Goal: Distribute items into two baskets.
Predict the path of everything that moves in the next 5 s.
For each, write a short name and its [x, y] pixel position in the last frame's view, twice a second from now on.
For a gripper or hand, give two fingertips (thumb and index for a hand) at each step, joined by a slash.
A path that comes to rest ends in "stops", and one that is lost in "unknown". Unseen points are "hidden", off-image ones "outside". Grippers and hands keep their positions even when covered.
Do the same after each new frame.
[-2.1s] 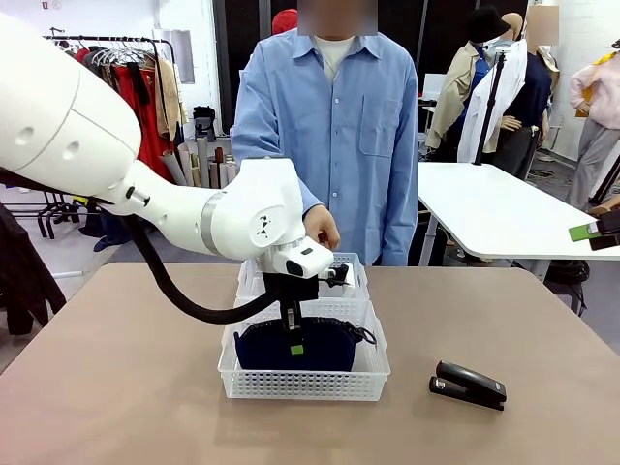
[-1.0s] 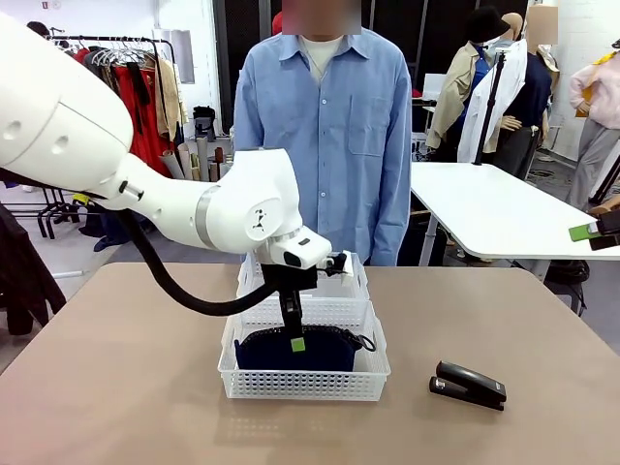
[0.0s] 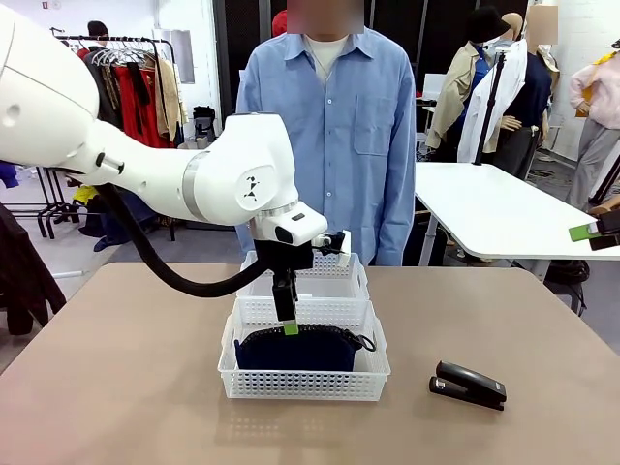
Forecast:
hand on the right: outside outside outside outside outside outside outside [378, 260]/[387, 264] [404, 222]/[427, 226] [415, 219]/[447, 226] [412, 244]/[445, 258]
robot's left gripper: [292, 331]/[295, 301] [292, 331]/[295, 301] [288, 322]/[289, 293] [208, 259]/[204, 235] [138, 251]/[134, 230] [58, 246]/[61, 226] [56, 225]/[57, 213] [49, 221]/[48, 211] stops

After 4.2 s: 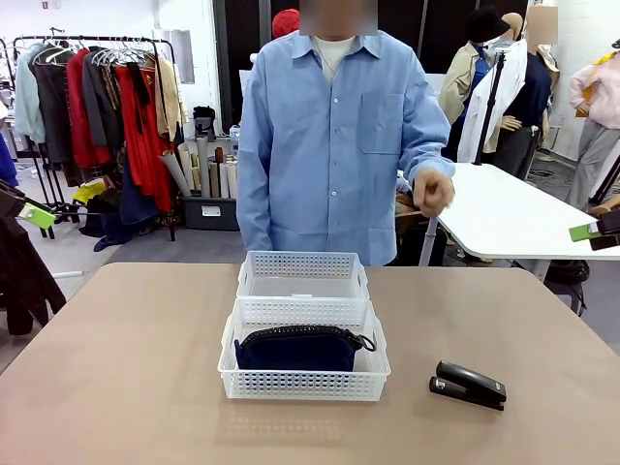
hand on the right: [418, 203]/[448, 206] [414, 229]/[446, 239] [410, 254]/[444, 271] [407, 279]/[443, 303] [407, 279]/[443, 304] [409, 279]/[444, 304] [411, 280]/[445, 305] [411, 281]/[444, 306] [410, 281]/[443, 307] stops
robot's right gripper: [591, 246]/[571, 235] [591, 246]/[571, 235] [591, 246]/[571, 235] [578, 246]/[560, 237] [553, 262]/[541, 265] [538, 273]/[531, 288] [528, 283]/[528, 308] [506, 294]/[511, 323] [492, 317]/[497, 345] [478, 341]/[486, 370] [470, 350]/[476, 379]

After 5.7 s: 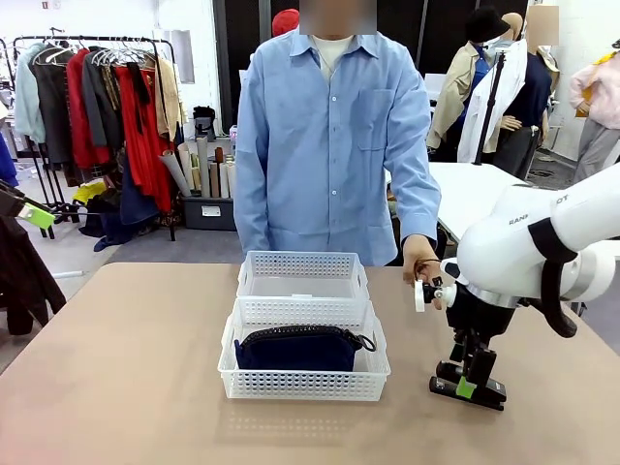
black stapler: [468, 386] [468, 385] [468, 384] [468, 383] [468, 382] [474, 378] [497, 351] [534, 299] [537, 249] [535, 237] [535, 236]
robot's right gripper: [456, 363]/[461, 395] [460, 369]/[466, 401] [467, 370]/[473, 402] [467, 379]/[471, 401] [468, 384]/[470, 395] [469, 384]/[470, 395] [506, 361]/[505, 371] [541, 307]/[539, 318] [538, 250]/[535, 260] [536, 236]/[533, 246] [537, 239]/[534, 249]

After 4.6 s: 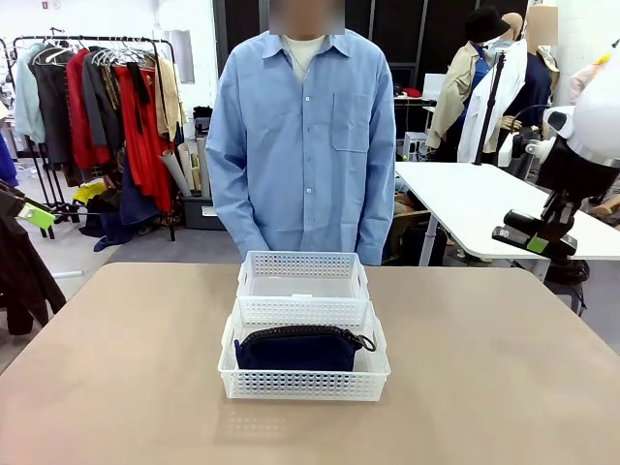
black stapler: [535, 236] [535, 236] [535, 236] [535, 236] [535, 236] [519, 241] [490, 250] [443, 259] [391, 263] [338, 264] [313, 266]
hand on the left: outside outside outside [312, 209]/[298, 233] [308, 214]/[294, 239] [307, 214]/[293, 239] [309, 214]/[295, 239] [312, 216]/[297, 241] [312, 219]/[296, 245] [310, 222]/[294, 247] [308, 223]/[292, 249]
robot's right gripper: [537, 238]/[533, 248] [537, 239]/[534, 249] [537, 239]/[534, 249] [537, 239]/[534, 249] [537, 239]/[534, 249] [537, 239]/[534, 249] [494, 250]/[492, 261] [444, 261]/[444, 272] [391, 263]/[391, 274] [339, 266]/[340, 276] [313, 267]/[316, 277]

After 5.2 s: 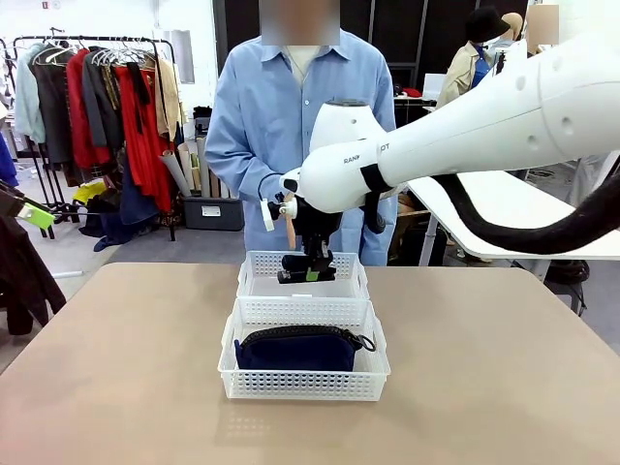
black stapler: [307, 269] [308, 270] [311, 277] [315, 283] [317, 289] [318, 294] stops
hand on the left: [308, 223]/[293, 250] [309, 223]/[294, 249] [309, 224]/[294, 249] [285, 221]/[278, 234] outside outside outside outside outside outside outside
robot's right gripper: [308, 270]/[310, 279] [310, 271]/[312, 280] [312, 277]/[314, 286] [317, 284]/[318, 292] [319, 289]/[320, 298] [319, 288]/[321, 300] [317, 266]/[319, 289] [323, 246]/[325, 271] stops

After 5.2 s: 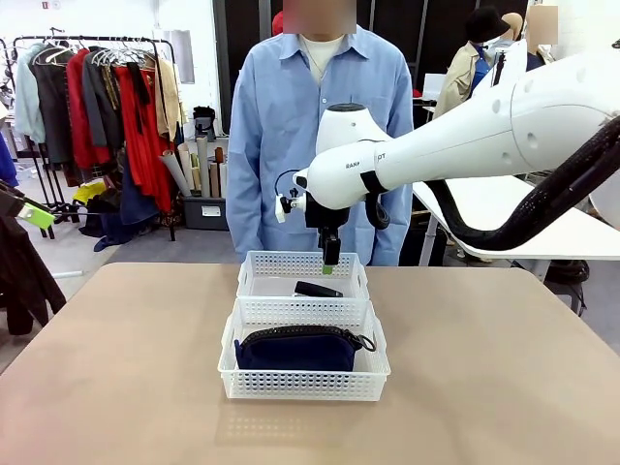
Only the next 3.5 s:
robot's right gripper: [323, 248]/[326, 272] [354, 213]/[351, 237] [421, 189]/[411, 207] [460, 178]/[443, 186] [516, 189]/[495, 191] [556, 202]/[534, 201] [570, 230]/[554, 224] [568, 233]/[556, 227]

